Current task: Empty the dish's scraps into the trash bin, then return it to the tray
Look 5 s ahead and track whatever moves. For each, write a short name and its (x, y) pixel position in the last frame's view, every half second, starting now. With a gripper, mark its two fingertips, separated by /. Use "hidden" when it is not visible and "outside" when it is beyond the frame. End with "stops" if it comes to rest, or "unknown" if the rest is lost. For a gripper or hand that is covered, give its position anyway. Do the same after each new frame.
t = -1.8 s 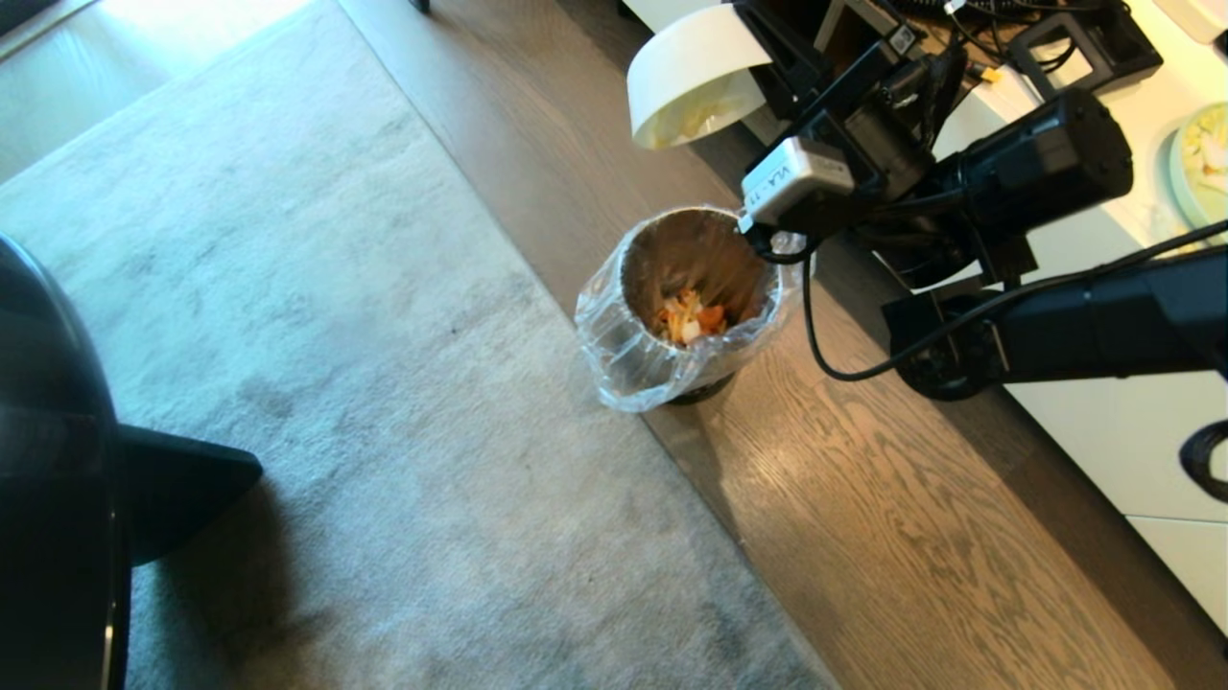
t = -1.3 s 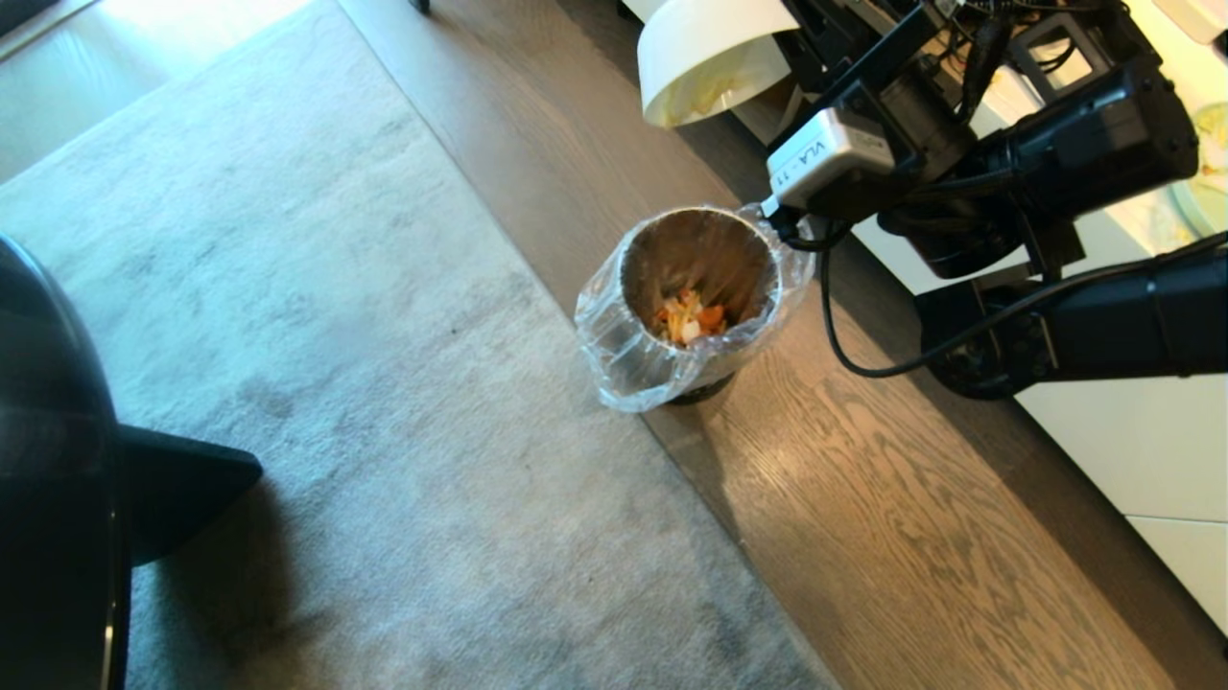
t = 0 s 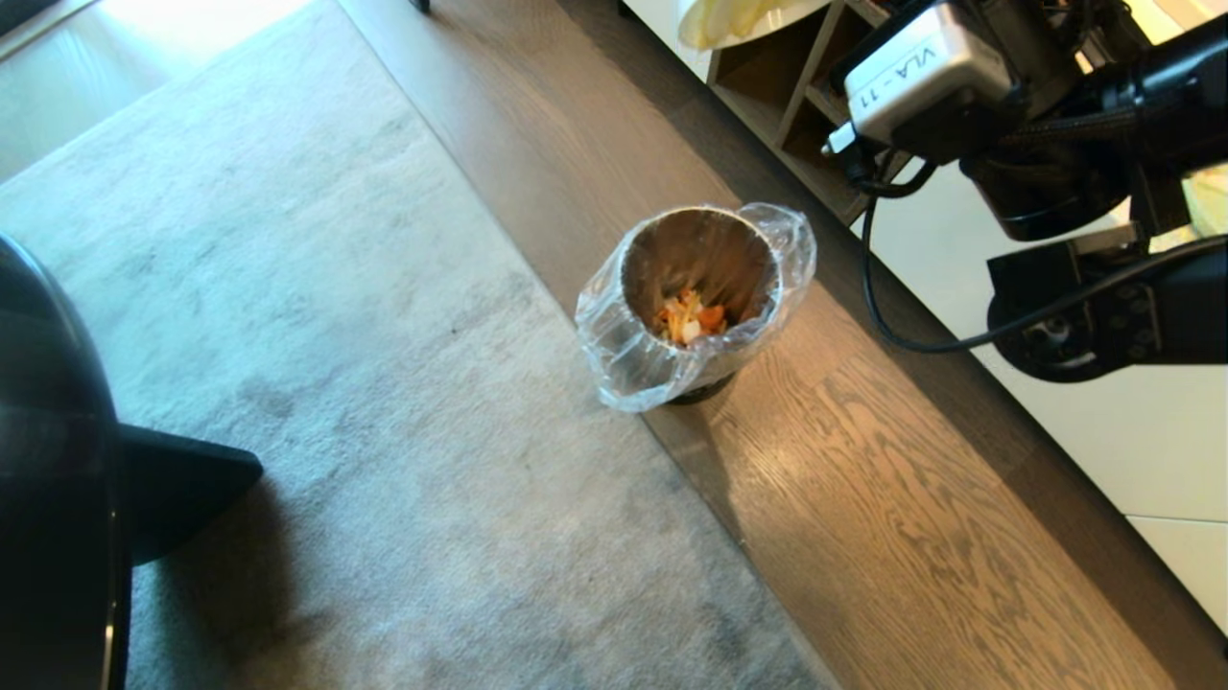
white bowl with food scraps: (752, 4) (743, 0) hidden hidden (712, 159) (722, 112) (755, 38) hidden hidden hidden hidden
robot's right gripper: outside outside outside outside (761, 22)/(765, 16) (752, 46)/(755, 41) outside outside outside outside outside

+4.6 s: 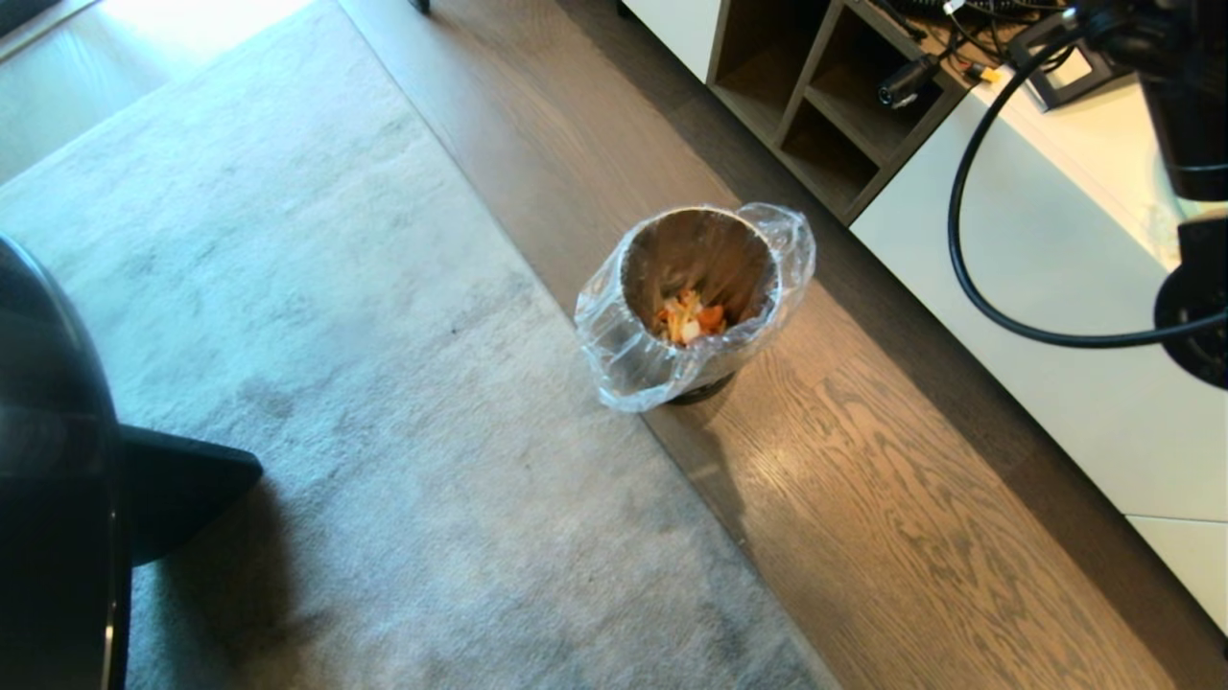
white bowl with food scraps: hidden hidden hidden (771, 40) hidden hidden hidden hidden hidden hidden (798, 12)

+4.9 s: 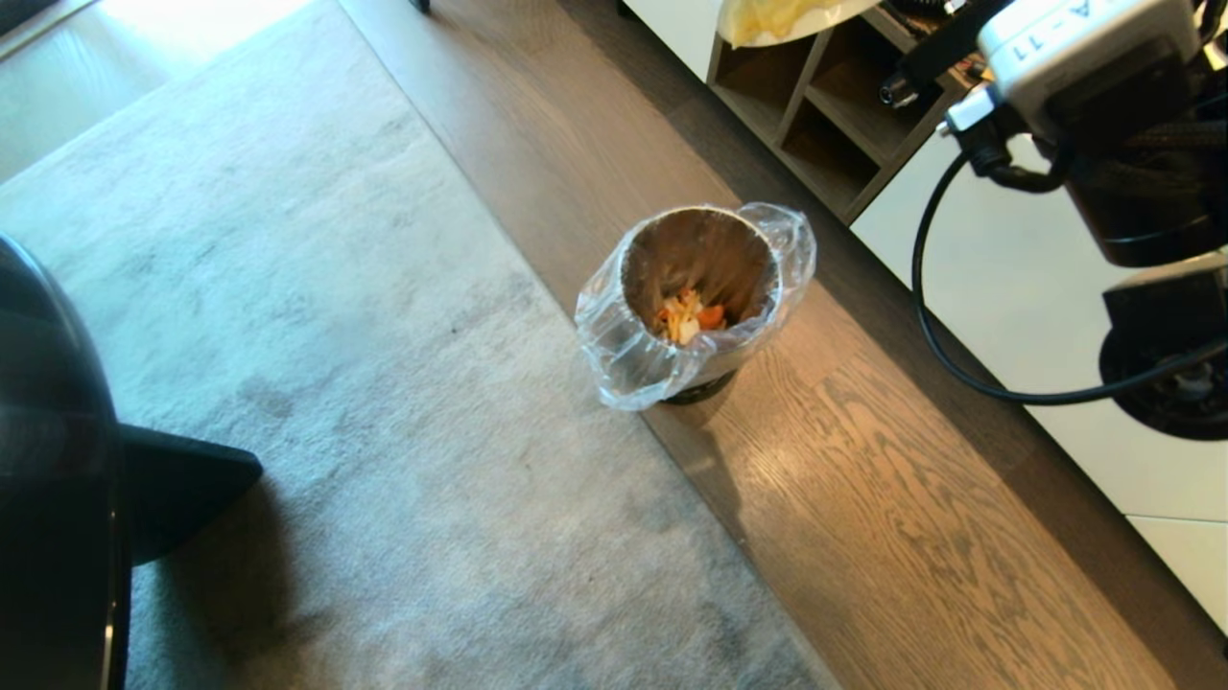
white bowl with food scraps: (798, 2) (794, 77) (790, 153) (793, 217) (805, 219) (842, 204) (952, 291) (1105, 503) (1172, 664) (1174, 683) (1188, 684)
robot's right gripper: outside (793, 69)/(798, 63) (808, 105)/(812, 100) (843, 172)/(847, 170) (836, 197)/(840, 194) (885, 156)/(890, 153) (995, 249)/(1000, 247) (1143, 457)/(1147, 455) outside outside outside

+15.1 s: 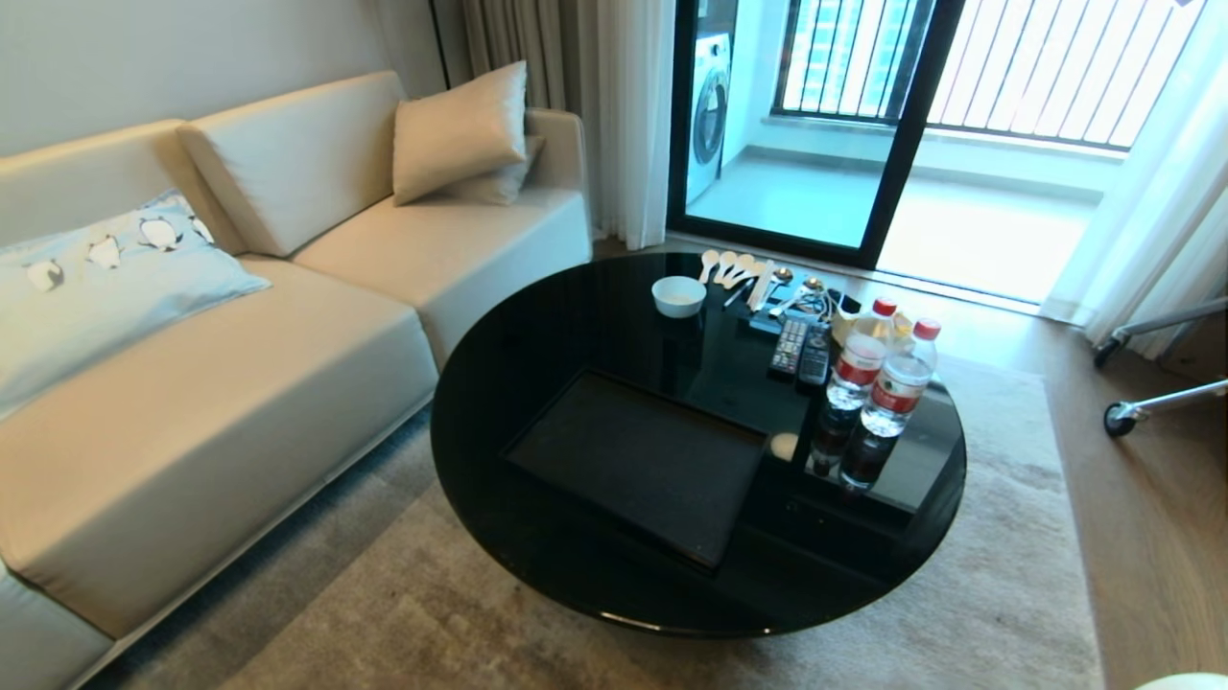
white bowl with food scraps: (1193, 686) (1193, 686) (1193, 686) (1200, 688) (1095, 642) (963, 583) (831, 525) (762, 520) (702, 523) (668, 516) (677, 506)
robot's right gripper: outside outside outside outside outside (1088, 511)/(1091, 509) (861, 486)/(863, 484) (753, 519)/(756, 519) (710, 528)/(713, 528) (710, 521)/(713, 522) (728, 511)/(731, 512)

